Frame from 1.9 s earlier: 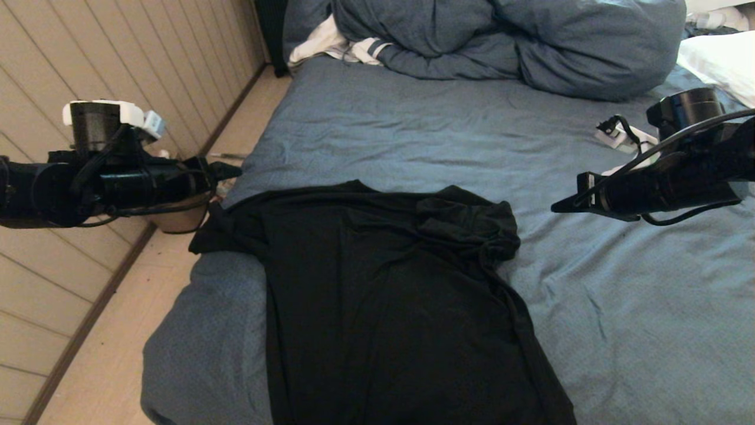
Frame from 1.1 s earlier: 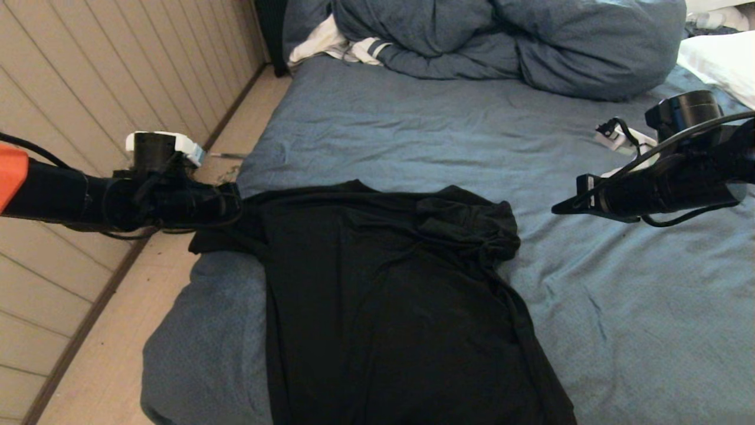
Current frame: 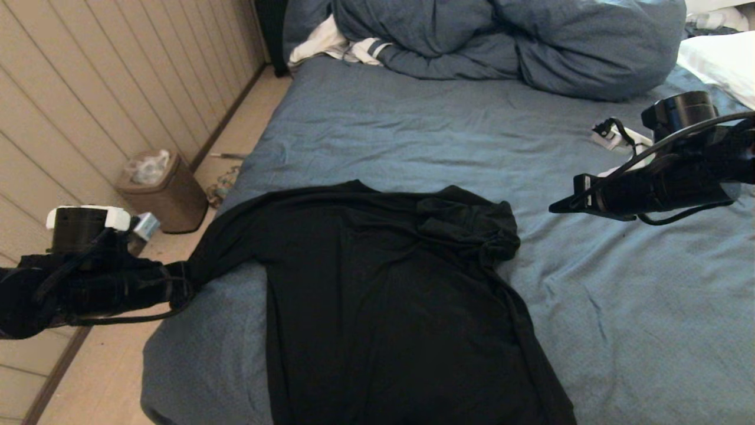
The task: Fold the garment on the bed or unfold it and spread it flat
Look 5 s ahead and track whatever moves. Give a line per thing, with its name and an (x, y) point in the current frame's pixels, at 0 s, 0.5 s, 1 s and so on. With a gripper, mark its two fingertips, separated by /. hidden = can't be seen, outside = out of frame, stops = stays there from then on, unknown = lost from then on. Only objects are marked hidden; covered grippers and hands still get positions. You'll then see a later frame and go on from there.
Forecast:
robot's left gripper: (196, 284)/(197, 284) (177, 266)/(178, 266) (195, 199)/(196, 198) (250, 192)/(250, 192) (259, 206)/(259, 205) (260, 208)/(260, 208) (255, 202)/(256, 202) (257, 199)/(258, 199) (255, 204)/(256, 203) (269, 229)/(269, 229) (280, 246)/(280, 246)
robot's right gripper: (549, 209)/(550, 209) (549, 206)/(550, 206) (509, 174)/(512, 175) (440, 182)/(464, 181) (434, 196)/(467, 190) (438, 193)/(459, 188) (457, 164)/(459, 163) (454, 173)/(456, 173) (452, 179)/(476, 178) (487, 202)/(531, 202) (489, 227)/(541, 228)

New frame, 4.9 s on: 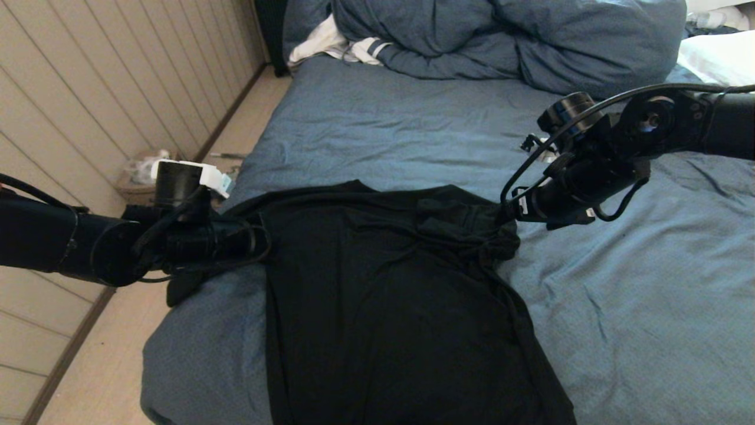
robot's left gripper: (277, 242)/(278, 242) (282, 251)/(282, 251) (286, 256)/(287, 255) (290, 258)/(290, 258) (292, 260)/(292, 260) (293, 262)/(294, 261) (295, 263)/(295, 263) (294, 262)/(294, 262) (304, 271)/(304, 271) (309, 278)/(309, 278) (309, 278)/(310, 278)
robot's right gripper: (493, 224)/(544, 225) (478, 229)/(530, 229) (486, 234)/(500, 233) (506, 226)/(508, 226) (554, 205)/(555, 205) (581, 236)/(583, 236) (554, 218)/(584, 221) (511, 169)/(556, 172) (486, 193)/(531, 189) (486, 201)/(512, 199) (536, 183)/(539, 183)

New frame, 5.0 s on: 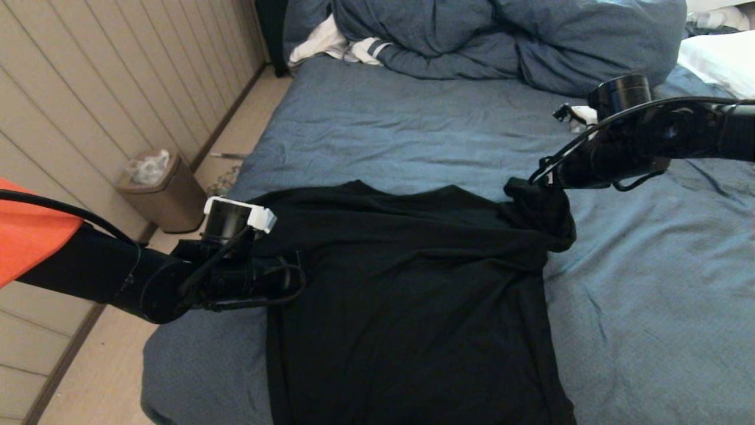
robot's left gripper: (309, 278)/(310, 278) (309, 277)/(310, 276) (308, 274)/(309, 274) (310, 276)/(311, 276) (314, 279)/(314, 279) (313, 278)/(314, 278) (303, 219)/(303, 219) (307, 187)/(308, 187) (332, 187)/(332, 187) (329, 193)/(352, 187) (326, 202)/(360, 196)
robot's right gripper: (536, 183)/(539, 183) (590, 176)/(592, 176) (612, 190)/(614, 191) (616, 231)/(619, 231) (612, 236)/(621, 238) (618, 199)/(656, 209) (581, 171)/(605, 177) (531, 169)/(533, 169) (490, 167)/(496, 168) (462, 167)/(489, 172) (452, 177)/(487, 181)

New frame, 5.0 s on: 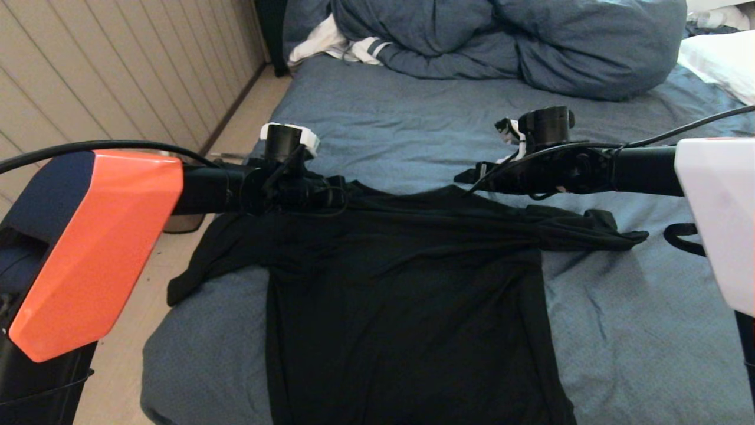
robot's left gripper: (326, 202)/(360, 196) (320, 197)/(358, 189) (310, 186)/(352, 189) (311, 194)/(353, 201) (313, 198)/(355, 204) (313, 189)/(355, 192) (299, 160)/(343, 159) (306, 179)/(349, 180) (315, 182)/(359, 183) (325, 189)/(368, 192) (329, 200)/(369, 203)
robot's right gripper: (452, 177)/(487, 181) (446, 176)/(484, 180) (441, 182)/(480, 185) (441, 189)/(481, 192) (453, 205)/(473, 205) (459, 188)/(460, 188) (453, 162)/(454, 162) (455, 169)/(456, 169) (455, 174)/(456, 174) (456, 178)/(457, 177) (456, 181)/(457, 181)

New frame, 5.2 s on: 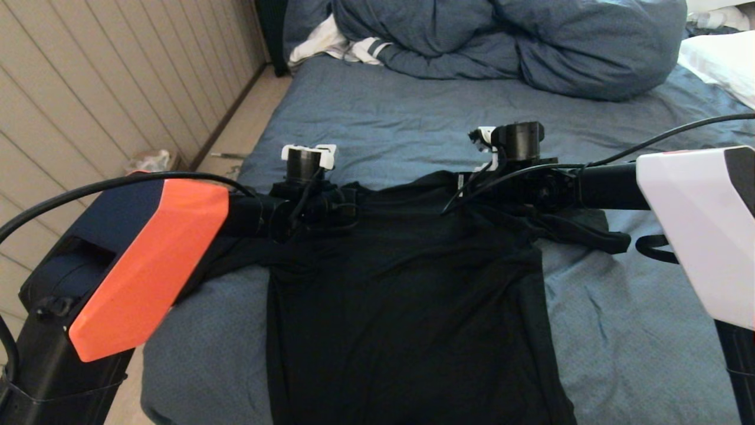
robot's left gripper: (335, 198)/(363, 200) (343, 183)/(344, 183) (326, 162)/(327, 162) (325, 165)/(326, 165) (317, 168)/(332, 169) (297, 158)/(330, 159) (283, 148)/(323, 150) (270, 161)/(314, 149) (258, 227)/(280, 216) (258, 301)/(259, 300) (293, 300)/(294, 300)
robot's right gripper: (456, 181)/(457, 181) (456, 177)/(457, 177) (453, 162)/(455, 162) (449, 162)/(450, 162) (450, 163)/(452, 163) (451, 162)/(452, 162) (446, 155)/(471, 152) (470, 144)/(495, 145) (531, 189)/(533, 190) (556, 283)/(558, 283) (506, 322)/(507, 322)

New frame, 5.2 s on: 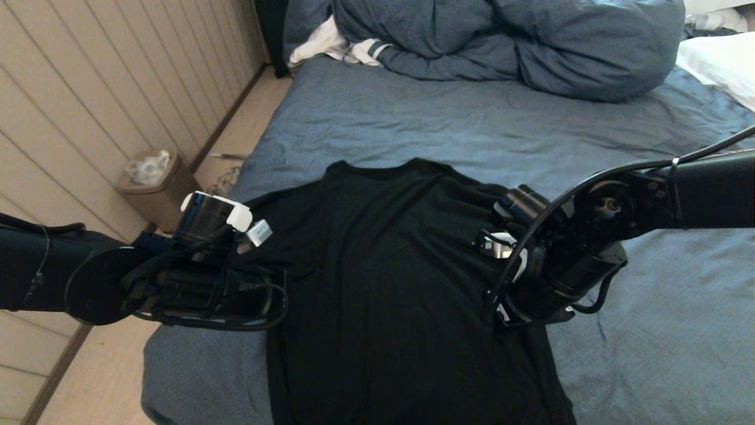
robot's left gripper: (301, 308)/(302, 308) (303, 312)/(304, 312) (302, 309)/(303, 309) (293, 295)/(293, 295) (227, 246)/(227, 246) (194, 226)/(195, 226) (97, 208)/(98, 208) outside outside outside outside
robot's right gripper: (496, 333)/(498, 332) (528, 349)/(530, 349) (589, 343)/(591, 343) (616, 320)/(618, 320) (610, 272)/(612, 272) (608, 243)/(610, 243) (715, 225)/(717, 226) outside outside outside outside

